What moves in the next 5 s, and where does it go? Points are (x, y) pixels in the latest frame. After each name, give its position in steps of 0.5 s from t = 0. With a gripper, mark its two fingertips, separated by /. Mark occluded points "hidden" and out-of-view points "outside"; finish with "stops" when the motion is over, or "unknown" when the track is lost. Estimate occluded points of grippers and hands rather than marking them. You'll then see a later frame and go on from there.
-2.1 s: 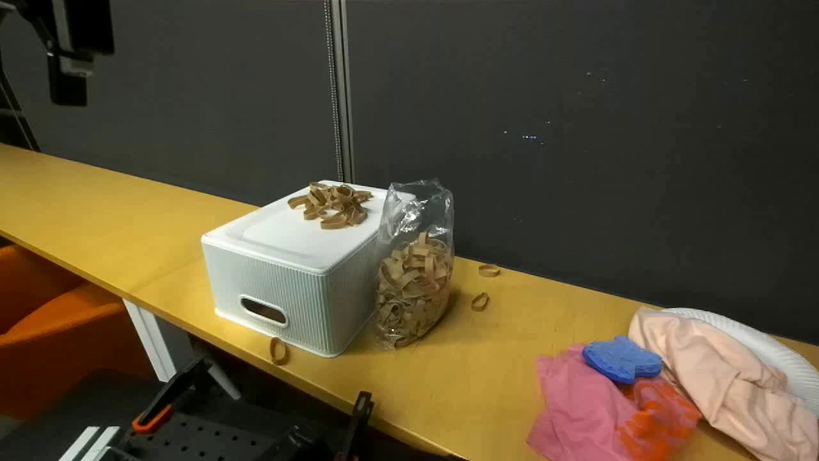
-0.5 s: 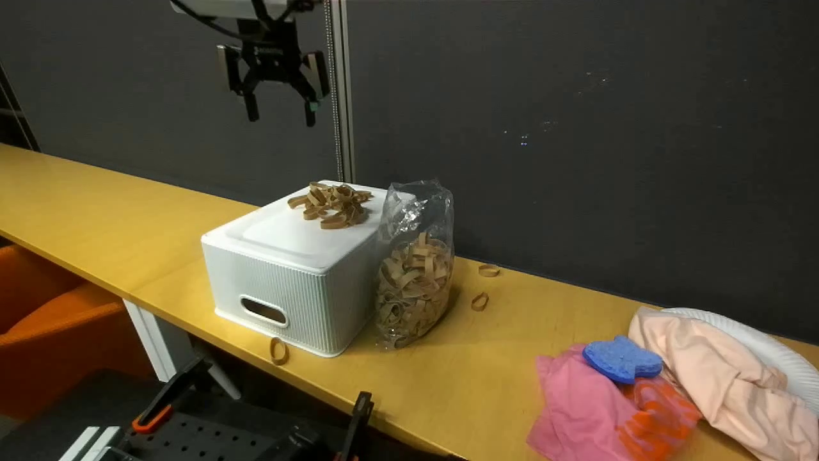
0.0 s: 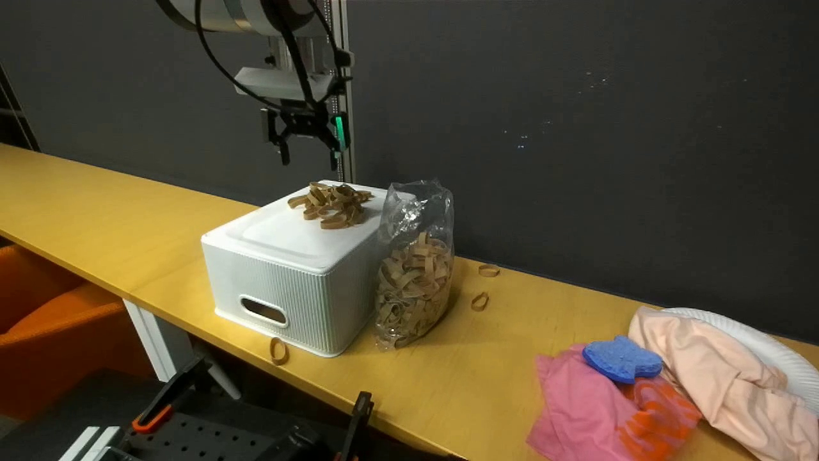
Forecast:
large clump of tan rubber bands: (335, 200) (335, 200) (335, 200) (334, 200) (335, 196) (344, 177) (373, 147) (396, 162) (412, 181) (422, 197) (424, 226)
gripper: (333, 169)/(289, 165) (351, 187)/(308, 184) (359, 198)/(318, 196) (351, 207)/(318, 205) (339, 207)/(329, 206) (346, 187)/(342, 186) (379, 142)/(373, 143) (407, 159)/(401, 159) (423, 186)/(417, 186) (430, 194)/(424, 194) (431, 216)/(422, 215)

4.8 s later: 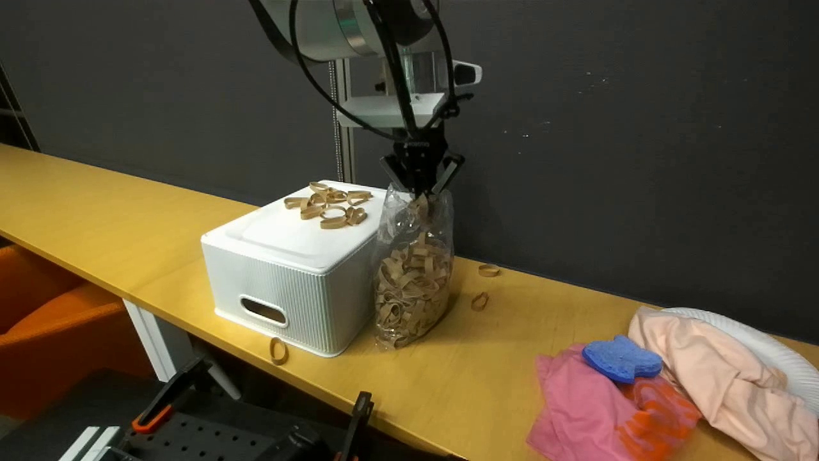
large clump of tan rubber bands: (422, 215) (426, 242) stops
small clump of tan rubber bands: (331, 196) (331, 196) (331, 196) (331, 196) (331, 196) (331, 196) (331, 196) (331, 196) (332, 196) (336, 188) (344, 161)
gripper: (430, 213)/(425, 213) (439, 214)/(414, 211) (453, 179)/(405, 176) (416, 118)/(370, 119) (366, 138)/(326, 138) (358, 174)/(319, 171) (356, 191)/(319, 188) (354, 197)/(318, 194) (347, 199)/(325, 198) (338, 197)/(335, 197) (349, 167)/(347, 167)

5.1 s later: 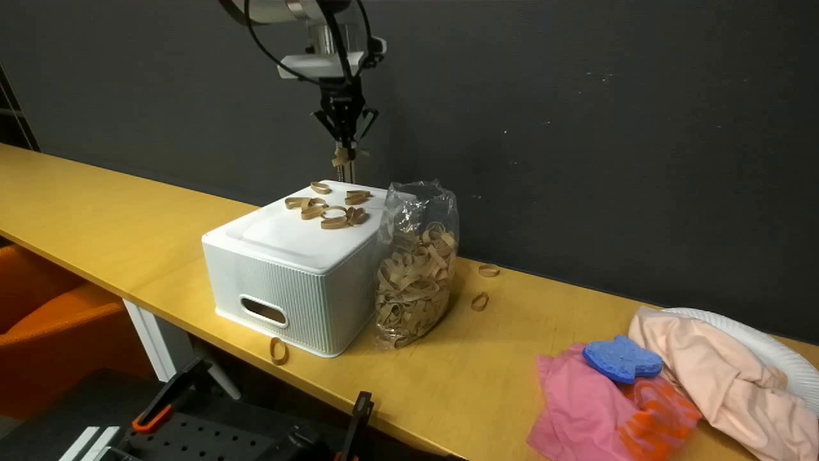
small clump of tan rubber bands: (346, 158) (379, 140) (402, 174) (424, 179) (431, 173) (419, 179) (409, 190) (411, 243) stops
gripper: (353, 159)/(351, 159) (389, 139)/(386, 139) (402, 189)/(400, 189) (432, 177)/(429, 177) (437, 180)/(435, 180) (423, 178)/(420, 178) (419, 192)/(408, 192) (437, 164)/(399, 164) (405, 130)/(362, 133) (363, 147)/(325, 148) (342, 169)/(306, 166)

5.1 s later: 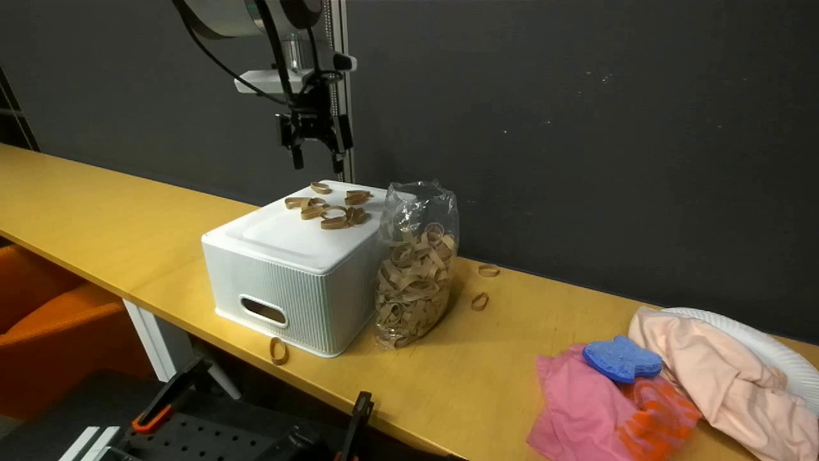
small clump of tan rubber bands: (306, 207) (306, 207) (306, 207) (307, 206) (310, 205) (309, 204) (320, 204) (335, 204) (339, 207) (337, 211) (342, 215)
gripper: (338, 173)/(302, 170) (319, 196)/(284, 191) (319, 207)/(285, 202) (324, 208)/(290, 202) (319, 210)/(302, 207) (313, 208)/(311, 208) (321, 207)/(319, 207) (344, 198)/(343, 198) (348, 211)/(342, 210) (358, 224)/(332, 220) (365, 226)/(339, 222)

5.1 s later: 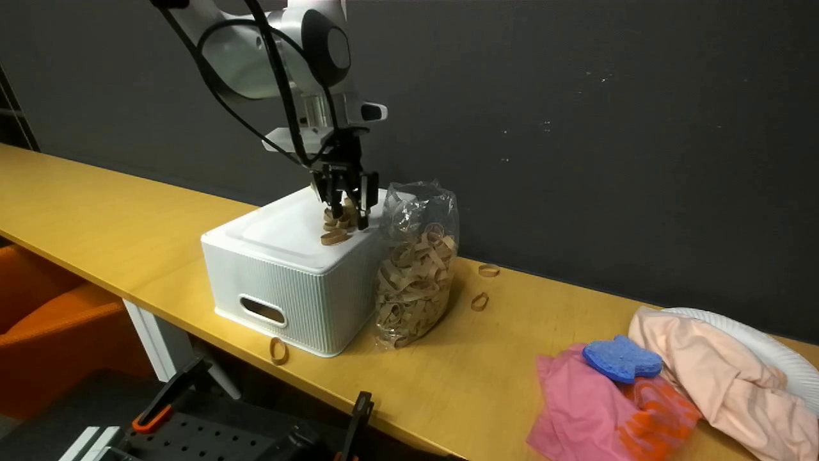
small clump of tan rubber bands: (343, 215) (352, 217) (360, 202) (376, 174) (396, 167) (421, 178) (425, 187) (427, 209) (425, 239) stops
gripper: (365, 228)/(341, 224) (357, 227)/(354, 226) (362, 207)/(361, 207) (382, 172)/(381, 172) (405, 169)/(403, 168) (432, 175)/(430, 175) (432, 182)/(430, 182) (438, 185)/(422, 185) (450, 155)/(412, 156) (408, 110)/(371, 112) (363, 132)/(327, 131)

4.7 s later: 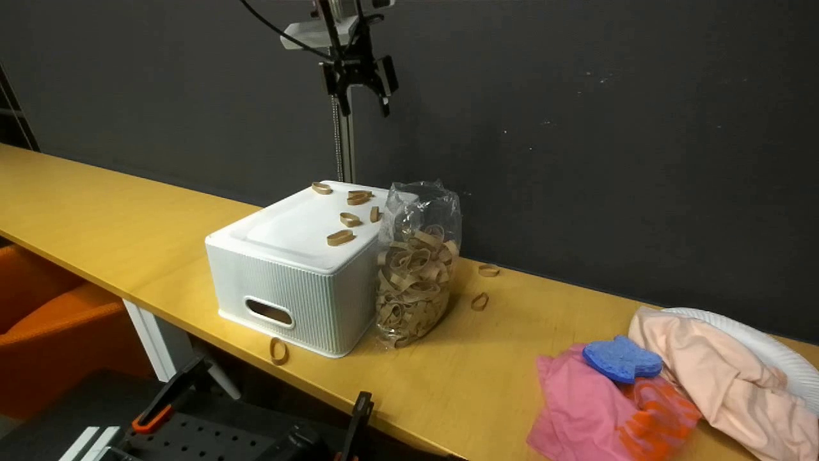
tan rubber band: (321, 188) (321, 188) (321, 188) (321, 188) (321, 188) (321, 188) (323, 188) (330, 188) (346, 186) (349, 191) (349, 193)
gripper: (387, 115)/(351, 115) (359, 144)/(323, 143) (350, 166)/(315, 165) (340, 172)/(304, 170) (339, 181)/(304, 179) (335, 188)/(309, 187) (326, 189)/(320, 188) (333, 190)/(332, 190) (351, 189)/(351, 189) (358, 192)/(343, 191) (370, 197)/(336, 193)

